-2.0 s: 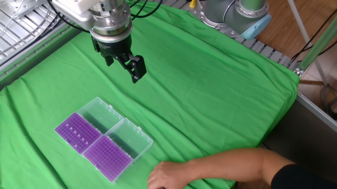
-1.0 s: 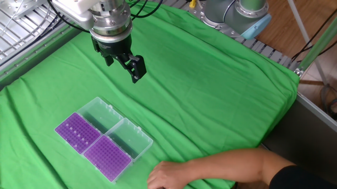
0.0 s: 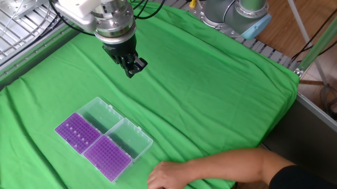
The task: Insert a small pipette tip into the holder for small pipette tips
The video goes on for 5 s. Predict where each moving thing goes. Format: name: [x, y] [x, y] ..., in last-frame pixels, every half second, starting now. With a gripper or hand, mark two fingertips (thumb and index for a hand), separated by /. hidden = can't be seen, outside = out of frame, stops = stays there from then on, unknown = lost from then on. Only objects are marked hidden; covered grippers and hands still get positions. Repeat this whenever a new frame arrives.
gripper: [131, 73]/[131, 73] [132, 73]/[132, 73] [131, 73]/[131, 73] [130, 70]/[129, 70] [128, 67]/[128, 67] [128, 65]/[127, 65] [127, 67]/[127, 67] [125, 68]/[119, 65] [122, 78]/[117, 76] [124, 84]/[121, 83] [118, 85]/[118, 85]

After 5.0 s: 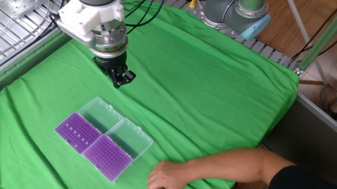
gripper: [118, 85]/[118, 85] [112, 89]/[106, 87] [97, 93]/[93, 92] [95, 94]/[91, 93] [78, 103]/[74, 101] [70, 114]/[65, 112] [68, 122]/[62, 120] [68, 126]/[63, 124] [70, 125]/[64, 123] stops

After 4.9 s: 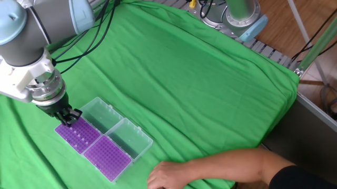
small clear pipette tip: [67, 125] [67, 125] [67, 125] [67, 125] [66, 123] [65, 120] [67, 121] [77, 128] [94, 139] [101, 144] [101, 145]
gripper: [72, 125]/[67, 123] [73, 126]/[67, 124] [71, 125]/[68, 124] [68, 125]/[68, 124] [67, 121]/[66, 121] [66, 117]/[66, 117] [67, 116]/[66, 116] [79, 126]/[78, 126] [94, 138]/[94, 138] [101, 141]/[100, 141] [102, 141]/[102, 141]

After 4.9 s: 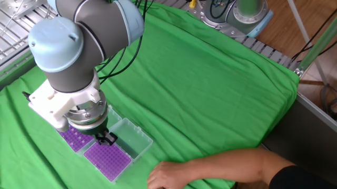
open purple tip holder with several tips: [87, 125] [87, 125] [87, 125] [87, 125] [87, 125] [87, 125] [87, 125] [90, 128] [92, 131] stops
human hand: [161, 188]/[148, 186] [161, 188]/[148, 186] [161, 188]/[148, 186] [161, 188]/[148, 186] [161, 188]/[148, 186] [161, 188]/[148, 186] [130, 151]/[120, 148] [118, 134]/[109, 132] [121, 134]/[111, 134] stops
gripper: [102, 141]/[102, 141] [101, 143]/[100, 142] [100, 144]/[100, 143] [100, 145]/[100, 144] [104, 143]/[98, 140] [100, 141]/[96, 138] [85, 136]/[79, 134] [73, 130]/[66, 128] [72, 131]/[65, 128] [75, 132]/[68, 130] [77, 133]/[70, 131]

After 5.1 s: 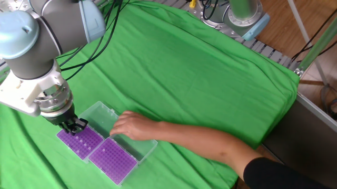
small clear pipette tip: [73, 134] [73, 134] [73, 134] [73, 134] [72, 134] [71, 132] [72, 130] [78, 132] [91, 142] [100, 149] [100, 152]
human hand: [120, 133]/[111, 134] [132, 141]/[125, 136] [151, 152]/[145, 146] [149, 154]/[149, 145] stops
gripper: [77, 134]/[70, 131] [77, 135]/[70, 133] [77, 136]/[71, 133] [76, 136]/[72, 134] [75, 135]/[74, 135] [73, 132]/[73, 132] [73, 128]/[73, 128] [79, 128]/[78, 128] [91, 138]/[91, 138] [99, 145]/[99, 145] [101, 150]/[100, 150]

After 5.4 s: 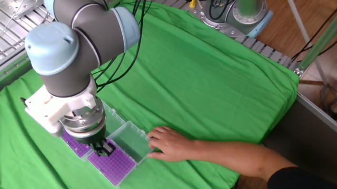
gripper: [101, 153]/[101, 152] [103, 153]/[102, 153] [103, 152]/[103, 152] [103, 152]/[103, 152] [104, 152]/[103, 152] [104, 150]/[104, 150] [104, 151]/[104, 151] [106, 153]/[102, 150] [107, 153]/[101, 149] [95, 145]/[89, 142] [80, 138]/[74, 134]

